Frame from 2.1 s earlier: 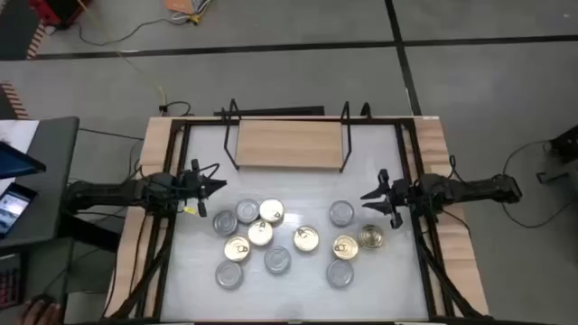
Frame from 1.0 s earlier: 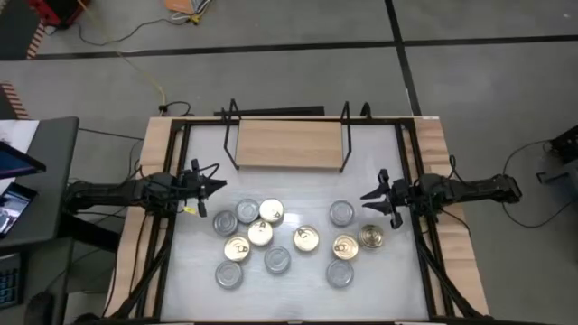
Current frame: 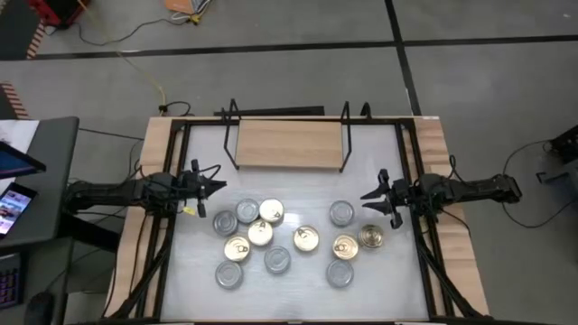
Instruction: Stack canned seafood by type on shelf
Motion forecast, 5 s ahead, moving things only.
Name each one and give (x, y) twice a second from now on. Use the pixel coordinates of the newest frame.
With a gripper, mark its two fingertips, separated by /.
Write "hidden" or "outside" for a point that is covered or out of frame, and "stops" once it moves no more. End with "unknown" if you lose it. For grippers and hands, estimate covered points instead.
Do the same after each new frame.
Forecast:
robot's left gripper: (227, 184)/(227, 184) (226, 181)/(226, 181) (227, 187)/(227, 187) (227, 185)/(227, 185) (226, 181)/(226, 181) (213, 181)/(213, 181) (229, 175)/(229, 175) (255, 181)/(255, 187) (268, 187)/(268, 196) stops
robot's right gripper: (362, 205)/(360, 199) (362, 205)/(360, 199) (362, 205)/(360, 198) (369, 198)/(367, 191) (367, 181)/(367, 174) (369, 172)/(369, 167) (350, 180)/(350, 174) (337, 197)/(340, 188) (351, 205)/(354, 198) (349, 205)/(351, 201) (347, 209)/(349, 205)

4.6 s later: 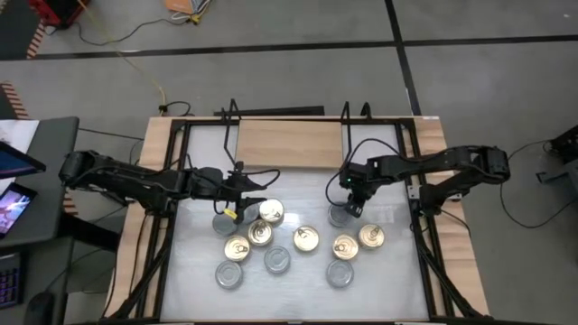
silver can: (340, 213) (340, 214) (340, 214) (341, 214) (348, 204) (354, 198) (356, 199) hidden hidden hidden (314, 152)
robot's left gripper: (267, 190)/(267, 198) (267, 190)/(267, 198) (266, 190)/(267, 199) (266, 190)/(267, 199) (266, 190)/(267, 199) (266, 190)/(266, 199) (266, 190)/(266, 199) (266, 190)/(267, 198) (273, 202)/(273, 211) (267, 196)/(268, 204) (264, 193)/(266, 202)
robot's right gripper: (349, 206)/(350, 202) (347, 208)/(348, 204) (348, 207)/(350, 205) (352, 205)/(352, 205) (358, 196)/(358, 195) (362, 184)/(365, 181) (353, 207)/(359, 197) (353, 207)/(361, 195) (346, 201)/(349, 194) (314, 167)/(315, 159) (314, 154)/(315, 146)

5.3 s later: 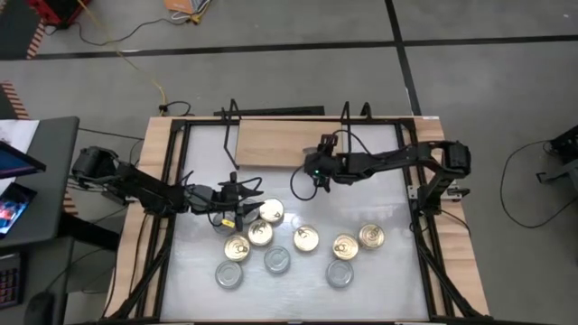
gold pull-tab can: (306, 239) (306, 239) (306, 239) (305, 238) (312, 228) (312, 218) (309, 218) (309, 219) hidden (315, 215) (317, 215)
robot's right gripper: (315, 159)/(317, 146) (317, 162)/(320, 147) (310, 223)/(310, 206) (312, 236)/(313, 224) (317, 221)/(317, 221) (325, 200)/(327, 196) (310, 222)/(314, 205) (315, 228)/(319, 211) (316, 223)/(319, 208) (327, 213)/(333, 202) (330, 208)/(331, 206)

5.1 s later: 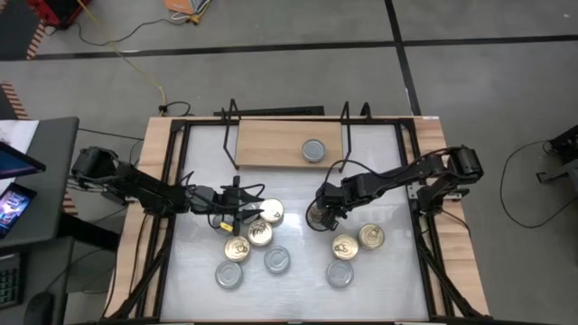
gold pull-tab can: (317, 215) (325, 215) (327, 215) (324, 215) (325, 216) (326, 217) (326, 218) (326, 218) (325, 218) (311, 196) (296, 174)
robot's left gripper: (265, 201)/(265, 209) (265, 201)/(265, 210) (265, 201)/(265, 210) (265, 201)/(265, 210) (265, 201)/(265, 210) (292, 199)/(292, 213) (326, 208)/(319, 223) (333, 206)/(324, 219) (327, 210)/(319, 222) (321, 202)/(316, 212) (300, 173)/(297, 184)
robot's right gripper: (333, 207)/(333, 206) (339, 199)/(341, 195) (331, 212)/(335, 201) (325, 215)/(331, 199) (325, 216)/(331, 200) (334, 212)/(338, 195) (356, 221)/(361, 205) (359, 230)/(364, 214) (355, 230)/(361, 215) (356, 230)/(361, 214) (352, 221)/(358, 205)

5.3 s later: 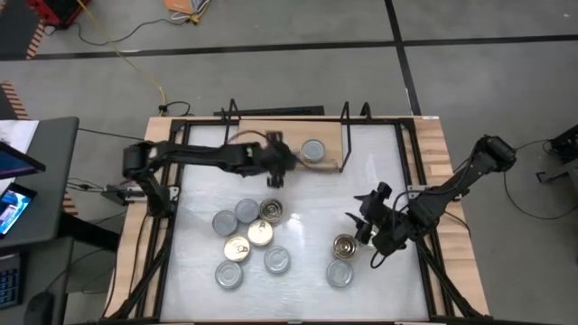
gold pull-tab can: (287, 161) (280, 153) (273, 146) stops
gold pull-tab can: (345, 247) (345, 247) (345, 247) (345, 247) (345, 247) (345, 247) (345, 247) (345, 235) (341, 215) (336, 207) (338, 209)
robot's left gripper: (287, 147)/(287, 158) (270, 130)/(273, 140) (271, 133)/(274, 149) (275, 175)/(277, 195) (299, 223)/(294, 243) (281, 218)/(278, 239) (266, 205)/(265, 226) stops
robot's right gripper: (346, 212)/(353, 196) (341, 211)/(349, 194) (341, 209)/(348, 192) (341, 215)/(347, 199) (343, 239)/(343, 224) (345, 239)/(346, 232) (348, 239)/(349, 232) (350, 222)/(350, 222) (355, 202)/(355, 202) (344, 208)/(347, 199) (339, 217)/(346, 200)

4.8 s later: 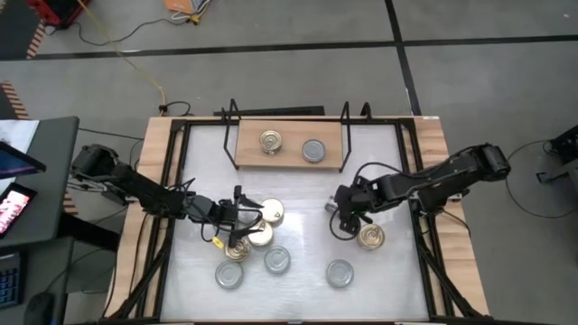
gold pull-tab can: (336, 207) (339, 211) (328, 210) (316, 208) (309, 201) (300, 189) (278, 143) (270, 130) stops
robot's left gripper: (266, 208)/(264, 229) (267, 209)/(265, 230) (291, 201)/(291, 221) (313, 196)/(312, 217) (311, 195)/(310, 207) (297, 181)/(297, 192) (268, 126)/(272, 137) (268, 123)/(270, 132) (267, 124)/(269, 134) (266, 129)/(268, 144) (262, 133)/(264, 149)
robot's right gripper: (339, 217)/(345, 200) (341, 220)/(346, 207) (327, 220)/(328, 208) (318, 214)/(319, 202) (313, 214)/(315, 201) (324, 204)/(328, 188) (330, 200)/(337, 186) stops

